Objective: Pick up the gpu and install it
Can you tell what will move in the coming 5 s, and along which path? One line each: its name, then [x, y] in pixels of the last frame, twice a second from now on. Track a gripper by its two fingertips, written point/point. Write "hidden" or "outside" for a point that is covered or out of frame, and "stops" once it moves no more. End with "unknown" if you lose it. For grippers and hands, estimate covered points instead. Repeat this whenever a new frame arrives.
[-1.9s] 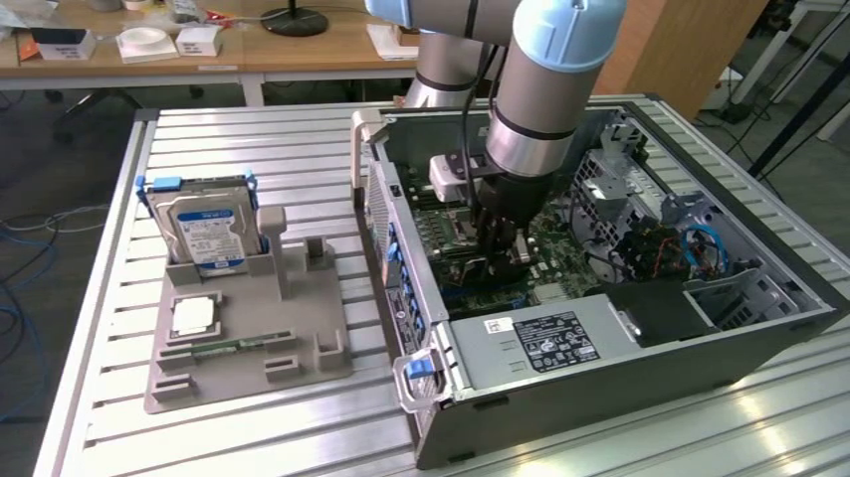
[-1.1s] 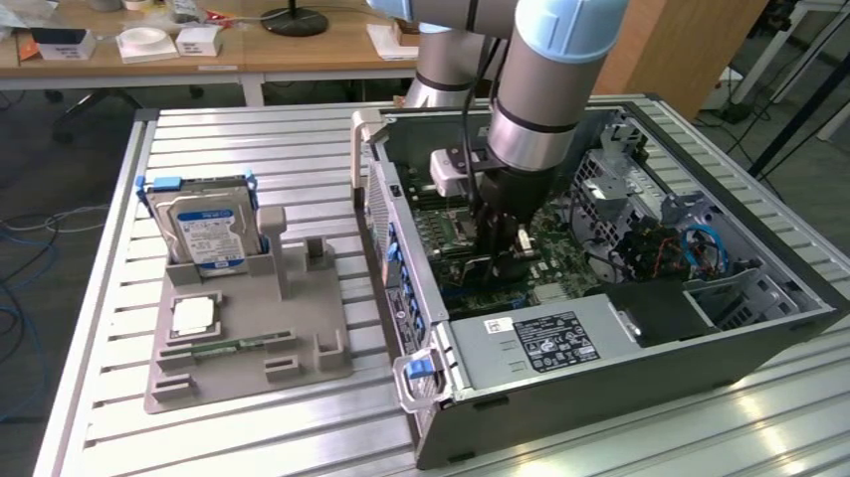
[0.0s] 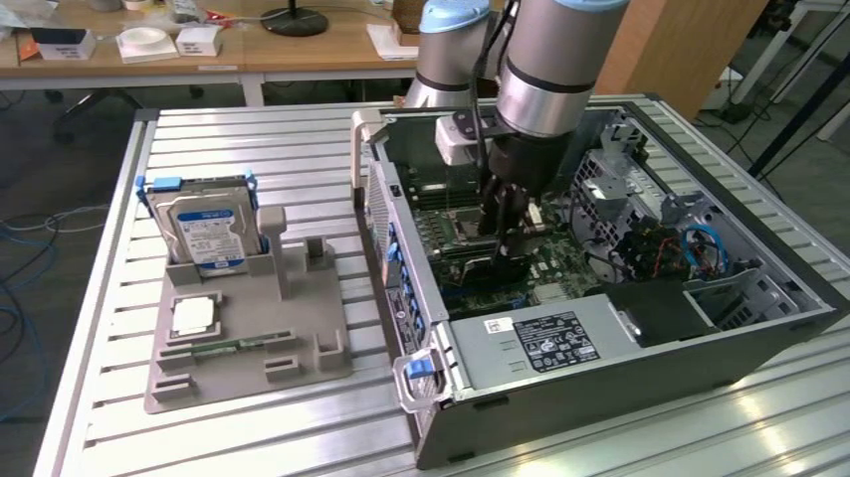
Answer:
gripper: [486, 236]/[498, 262] [487, 231]/[500, 258] [487, 231]/[500, 258] [488, 234]/[499, 256] [491, 242]/[495, 248] stops

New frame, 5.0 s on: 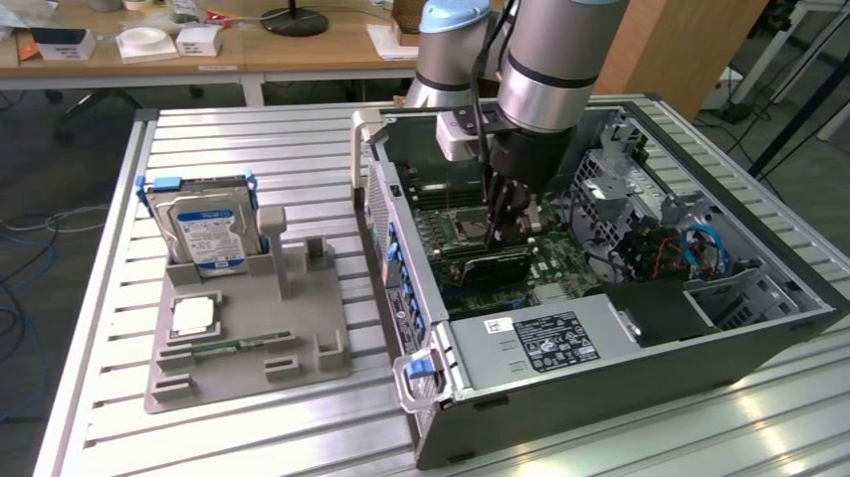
gripper: [493, 246]/[493, 246] [493, 246]/[493, 246] [492, 249]/[492, 250] [490, 254]/[490, 255] [489, 259]/[489, 259] [488, 261]/[488, 262] [488, 259]/[489, 260] [490, 251]/[490, 251] [486, 248]/[486, 249] [478, 248]/[478, 249] [467, 250]/[467, 250]

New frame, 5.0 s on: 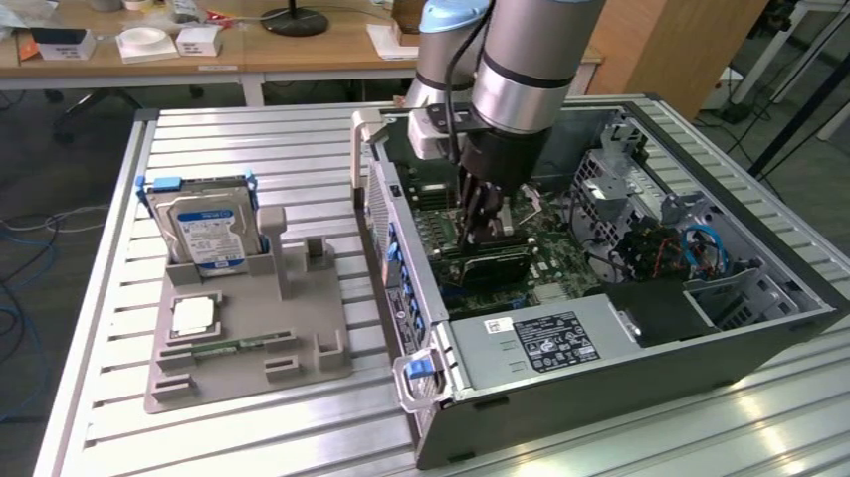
gripper: [467, 250]/[467, 250] [457, 251]/[457, 251] [450, 252]/[451, 252] [442, 253]/[442, 253] [432, 253]/[433, 254] [428, 251]/[428, 251] [421, 251]/[421, 252] [421, 251]/[421, 252] [421, 253]/[421, 253] [422, 252]/[422, 253] [422, 246]/[423, 246]

